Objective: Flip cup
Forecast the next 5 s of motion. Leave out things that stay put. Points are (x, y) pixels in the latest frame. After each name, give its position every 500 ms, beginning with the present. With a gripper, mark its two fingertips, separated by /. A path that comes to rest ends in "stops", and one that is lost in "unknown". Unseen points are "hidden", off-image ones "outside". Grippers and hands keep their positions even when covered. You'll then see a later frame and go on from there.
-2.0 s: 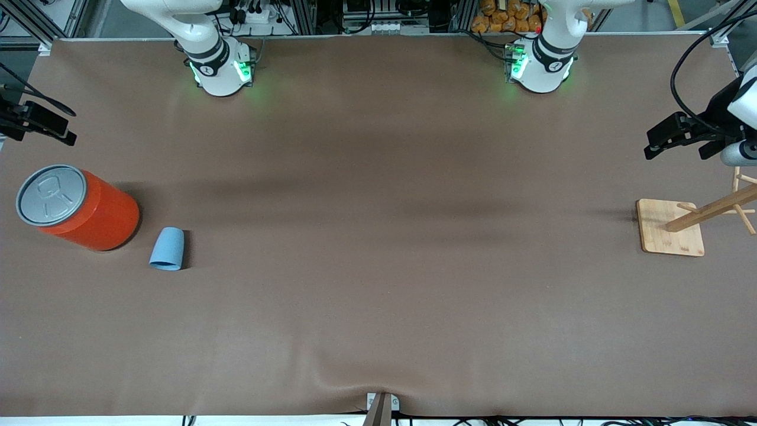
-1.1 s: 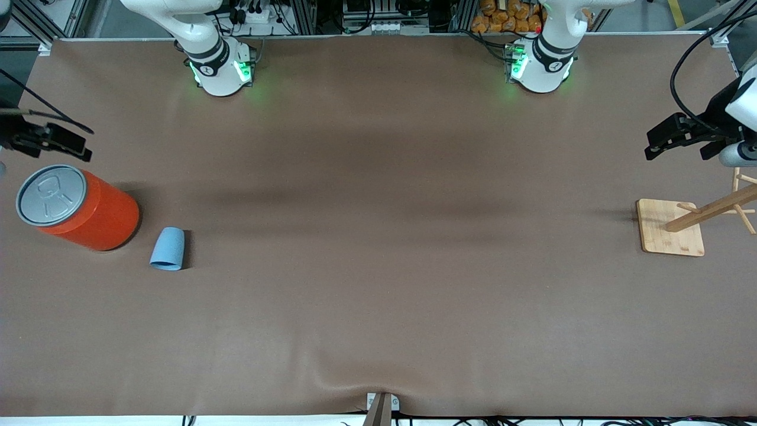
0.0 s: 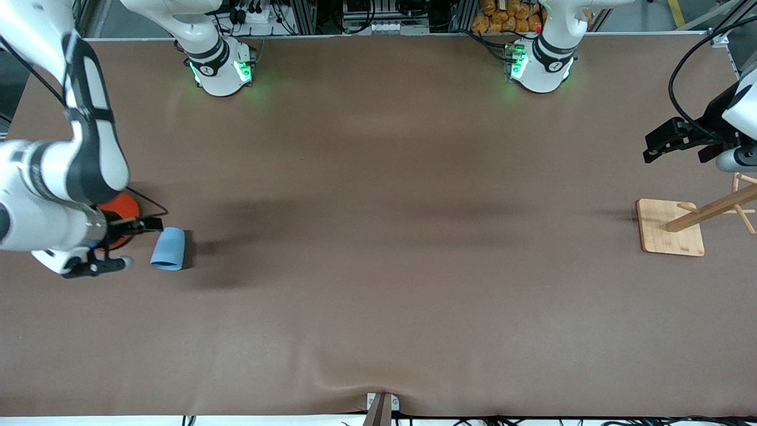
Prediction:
blue cup: (168, 248) (169, 249) (176, 255) (184, 261) (250, 251) (312, 235) (351, 223) (363, 223) (366, 228) (369, 233) (369, 246)
robot's left gripper: (647, 159)/(698, 158) (648, 160)/(698, 159) (648, 160)/(698, 159) (647, 160)/(698, 159) (645, 163)/(694, 162) (643, 170)/(692, 168) (636, 171)/(684, 170) (618, 173)/(665, 174) (596, 183)/(639, 185) (556, 183)/(594, 188) (503, 209)/(527, 211)
robot's right gripper: (122, 233)/(158, 227) (148, 247)/(180, 241) (151, 257)/(181, 247) (171, 267)/(192, 250) (239, 267)/(249, 243) (308, 251)/(310, 225) (359, 234)/(356, 210) (368, 234)/(364, 210) (368, 241)/(364, 213) (360, 233)/(361, 203) (307, 230)/(326, 199)

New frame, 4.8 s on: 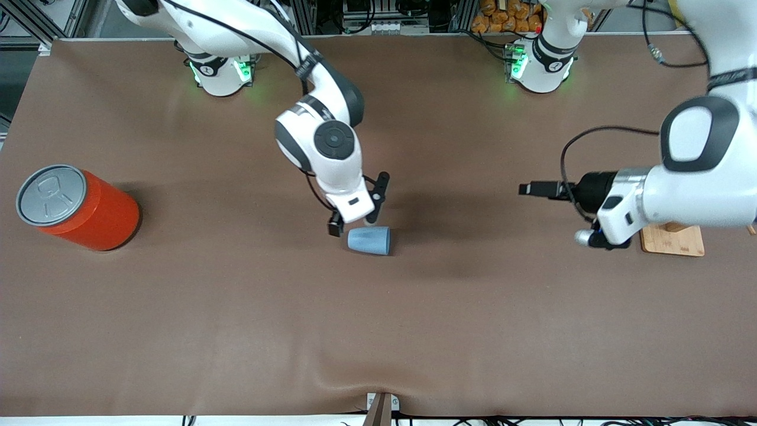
blue cup: (369, 241) (368, 252) (367, 256) (367, 257) (367, 253) (368, 249) (369, 247) (369, 247) (371, 249) (387, 256) (473, 246)
robot's left gripper: (519, 191)/(546, 194) (467, 233)/(487, 236) (425, 265)/(444, 270) (390, 269)/(408, 276) (380, 263)/(397, 270) (367, 253)/(383, 259) (365, 249)/(381, 254) (362, 246)/(373, 248) (366, 247)/(367, 247) (384, 254)/(385, 254) (467, 248)/(469, 248)
robot's right gripper: (339, 230)/(350, 199) (222, 221)/(254, 191) (89, 192)/(134, 171) (59, 158)/(105, 147) (43, 147)/(88, 141) (37, 133)/(82, 134) (16, 129)/(61, 133) outside/(43, 105) (20, 117)/(69, 121) (63, 142)/(110, 142) (47, 137)/(93, 140)

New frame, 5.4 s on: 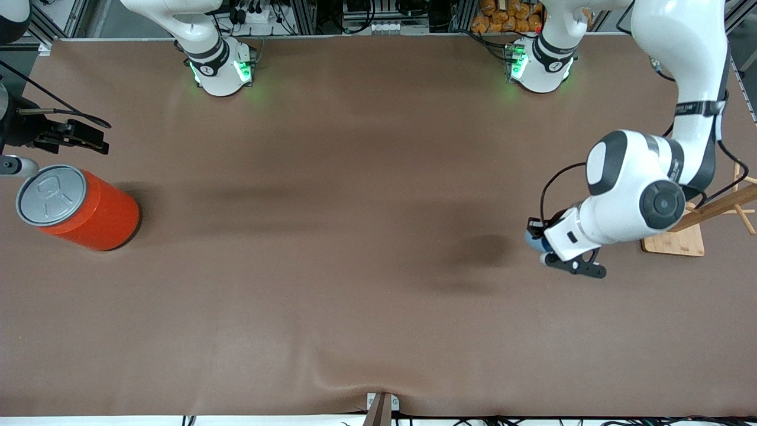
blue cup: (543, 239) (556, 229) (552, 225) stops
robot's left gripper: (534, 236)/(536, 237) (548, 227)/(550, 228) (539, 222)/(558, 226) (554, 215)/(592, 224) (580, 215)/(623, 224) (597, 220)/(642, 227) (617, 193)/(665, 199) (648, 148)/(701, 152) (674, 154)/(728, 156) (668, 149)/(721, 148) (664, 143)/(717, 140)
robot's right gripper: (59, 149)/(105, 149) (19, 136)/(66, 141) (43, 137)/(89, 143) (45, 137)/(91, 143) (45, 137)/(91, 142) (29, 131)/(75, 138) stops

